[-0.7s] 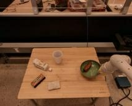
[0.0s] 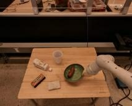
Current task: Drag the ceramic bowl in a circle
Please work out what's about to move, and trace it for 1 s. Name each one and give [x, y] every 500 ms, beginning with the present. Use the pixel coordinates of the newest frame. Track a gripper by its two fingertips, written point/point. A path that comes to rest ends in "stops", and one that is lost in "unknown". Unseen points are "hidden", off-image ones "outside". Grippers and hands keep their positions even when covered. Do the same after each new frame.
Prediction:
green ceramic bowl: [74, 73] [73, 66] [82, 62]
brown sausage-shaped item: [71, 72] [70, 64] [80, 60]
robot's right gripper: [84, 76]/[83, 75] [81, 69]/[81, 68] [89, 66]/[89, 65]

